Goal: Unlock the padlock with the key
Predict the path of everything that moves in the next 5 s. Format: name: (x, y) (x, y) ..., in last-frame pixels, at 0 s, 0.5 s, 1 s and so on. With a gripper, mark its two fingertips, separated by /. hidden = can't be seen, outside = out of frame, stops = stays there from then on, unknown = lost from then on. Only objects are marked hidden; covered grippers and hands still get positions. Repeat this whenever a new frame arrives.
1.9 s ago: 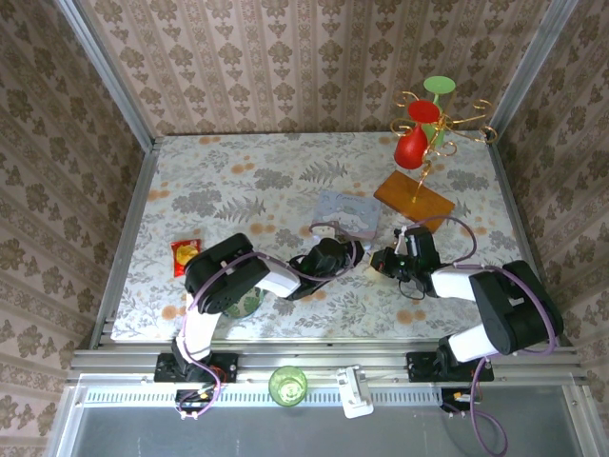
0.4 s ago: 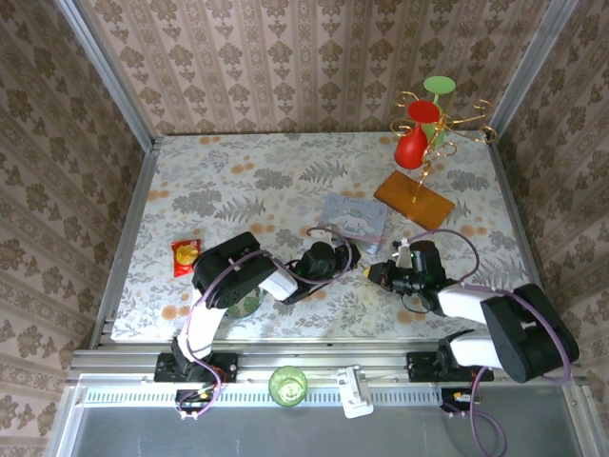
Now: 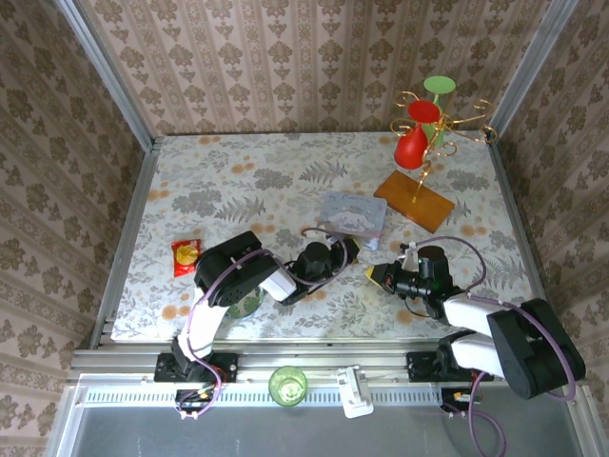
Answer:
robot's left gripper: (356, 245)/(358, 244) (353, 242)/(355, 241) (355, 237)/(357, 235) (355, 237)/(356, 235) (356, 236)/(357, 234) (360, 235)/(361, 234) (359, 233)/(360, 232) stops
robot's right gripper: (367, 273)/(367, 273) (361, 269)/(361, 269) (360, 266)/(360, 266) (361, 263)/(361, 263) (361, 261)/(361, 261) (364, 259)/(364, 259) (361, 253)/(361, 253) (357, 249)/(358, 251) (360, 252)/(364, 257) (359, 234)/(370, 234) (363, 266)/(369, 265)

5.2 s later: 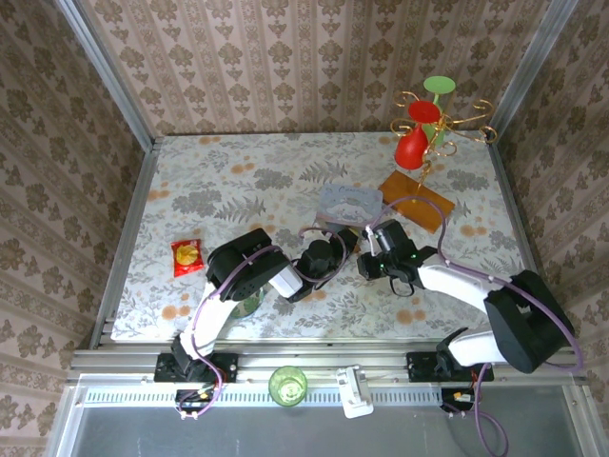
robot's left gripper: (355, 234)/(356, 232) (354, 234)/(355, 232) (351, 233)/(352, 231) (351, 233)/(352, 231) (350, 233)/(351, 231) (348, 234)/(349, 232) (349, 235)/(349, 234) (341, 240)/(346, 232) (330, 237)/(339, 232) (336, 232)/(342, 231) (330, 238)/(340, 239)
robot's right gripper: (361, 264)/(365, 263) (358, 260)/(366, 258) (352, 259)/(364, 255) (352, 255)/(359, 252) (350, 255)/(355, 252) (351, 254)/(351, 253) (351, 256)/(351, 256) (350, 255)/(350, 255) (349, 253)/(349, 254) (348, 255)/(349, 256) (354, 248)/(363, 252)

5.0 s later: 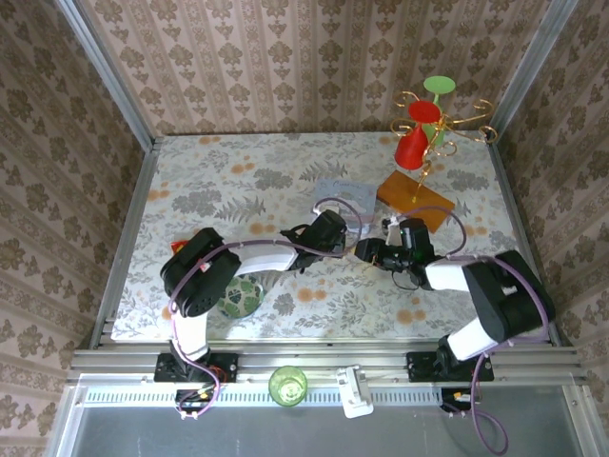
robot's left gripper: (330, 238)/(339, 239) (334, 248)/(349, 253) (324, 246)/(338, 250) (311, 248)/(328, 251) (314, 240)/(329, 241) (314, 238)/(323, 238) (323, 235)/(329, 236) (342, 229)/(346, 231) (343, 224)/(347, 226) (328, 227)/(333, 229) (330, 268)/(336, 270)
robot's right gripper: (354, 248)/(363, 252) (373, 235)/(385, 239) (374, 237)/(386, 241) (376, 235)/(388, 239) (379, 227)/(390, 231) (377, 228)/(387, 232) (371, 216)/(381, 220) (359, 212)/(367, 215) (357, 209)/(365, 212) (357, 210)/(366, 214) (363, 218)/(372, 221)

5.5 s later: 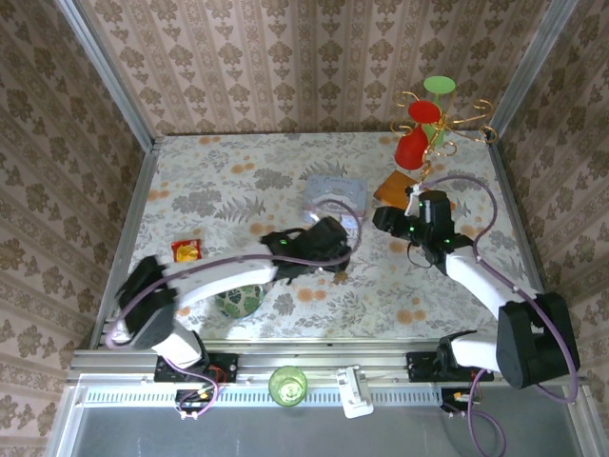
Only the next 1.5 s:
robot's left gripper: (318, 247)/(341, 253) (207, 215)/(244, 217) (180, 224)/(214, 224) (182, 216)/(215, 216)
robot's right gripper: (376, 213)/(389, 217) (404, 214)/(438, 215) (415, 212)/(448, 214) (409, 211)/(441, 213)

